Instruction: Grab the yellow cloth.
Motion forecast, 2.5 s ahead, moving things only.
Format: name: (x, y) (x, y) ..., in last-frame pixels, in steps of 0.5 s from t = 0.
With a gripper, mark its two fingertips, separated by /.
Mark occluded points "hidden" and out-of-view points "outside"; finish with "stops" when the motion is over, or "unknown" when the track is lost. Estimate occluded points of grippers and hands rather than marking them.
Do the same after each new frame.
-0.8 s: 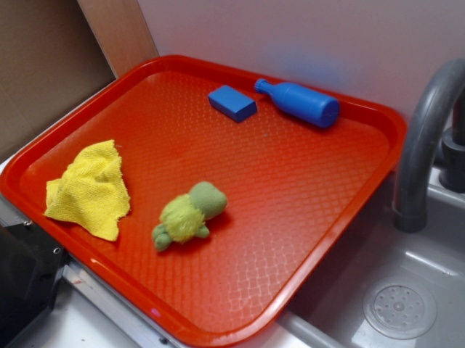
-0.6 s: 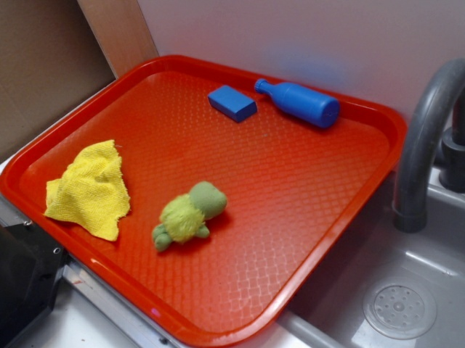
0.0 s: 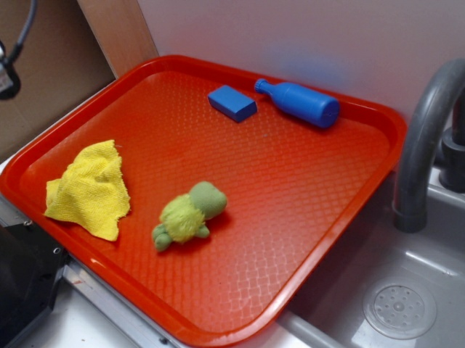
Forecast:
yellow cloth: (91, 191) (91, 191) (91, 191) (91, 191) (85, 198) (72, 157)
robot's right gripper: outside/(10, 77) (53, 130)/(70, 152) (78, 143)/(99, 159) (70, 145)/(92, 160) (86, 165)/(100, 178) (72, 144)/(78, 150)

